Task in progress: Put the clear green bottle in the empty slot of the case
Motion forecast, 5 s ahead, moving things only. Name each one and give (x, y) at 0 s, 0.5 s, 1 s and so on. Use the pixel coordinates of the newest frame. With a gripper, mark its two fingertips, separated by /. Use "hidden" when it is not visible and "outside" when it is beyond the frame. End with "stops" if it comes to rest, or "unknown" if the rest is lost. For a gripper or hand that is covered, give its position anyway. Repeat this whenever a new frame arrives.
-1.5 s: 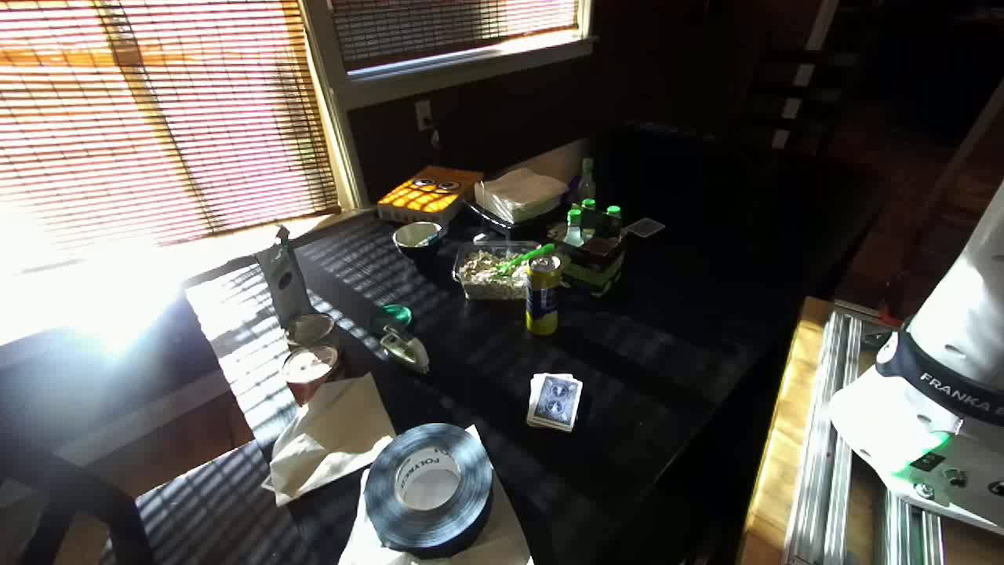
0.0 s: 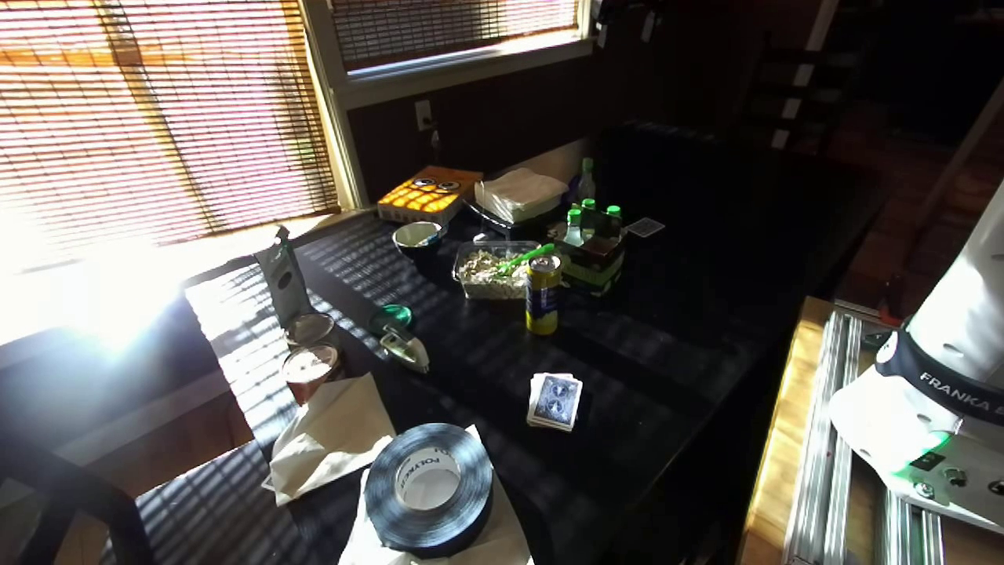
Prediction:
black robot gripper: (601, 44)/(645, 42) (598, 63)/(640, 64) (595, 82)/(636, 86) (590, 100)/(629, 108) (577, 111)/(617, 119) (574, 154)/(609, 159) (574, 160)/(608, 165) (574, 164)/(608, 169) (574, 168)/(607, 173) (576, 168)/(604, 171) (582, 166)/(596, 168)

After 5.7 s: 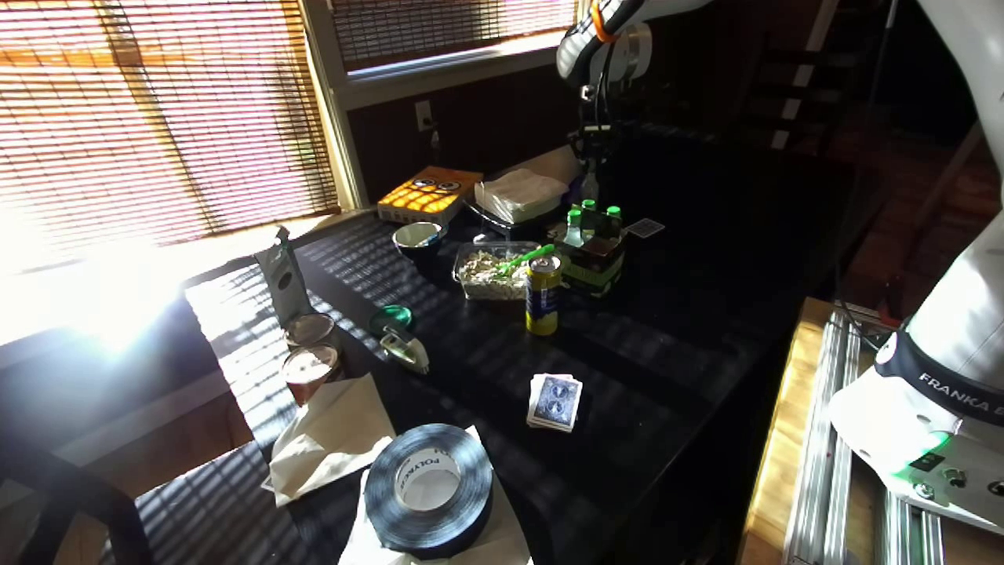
clear green bottle: (587, 199) (584, 187) (585, 162) (591, 151) (585, 151) (579, 150) (580, 158) (587, 172) (595, 184) (603, 195) (606, 204)
black robot gripper: (584, 166)/(596, 168) (582, 152)/(595, 153) (585, 126)/(598, 127) (591, 113)/(604, 115) (582, 112)/(596, 114) (576, 109)/(589, 111) (581, 115)/(592, 115) (592, 128)/(601, 128) (599, 141)/(608, 140) (606, 154)/(614, 151) (609, 163)/(618, 161)

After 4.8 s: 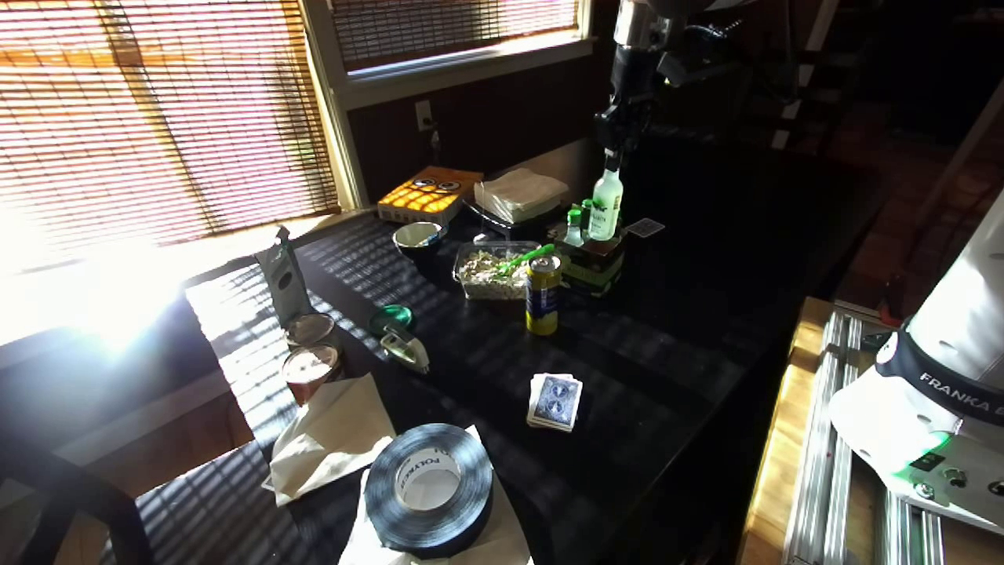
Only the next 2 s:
clear green bottle: (606, 199) (607, 211) (604, 221) (601, 241) (600, 254)
black robot gripper: (609, 159)/(618, 157) (610, 169)/(618, 167) (606, 180)/(615, 177) (602, 203)/(611, 198) (600, 218)/(609, 213)

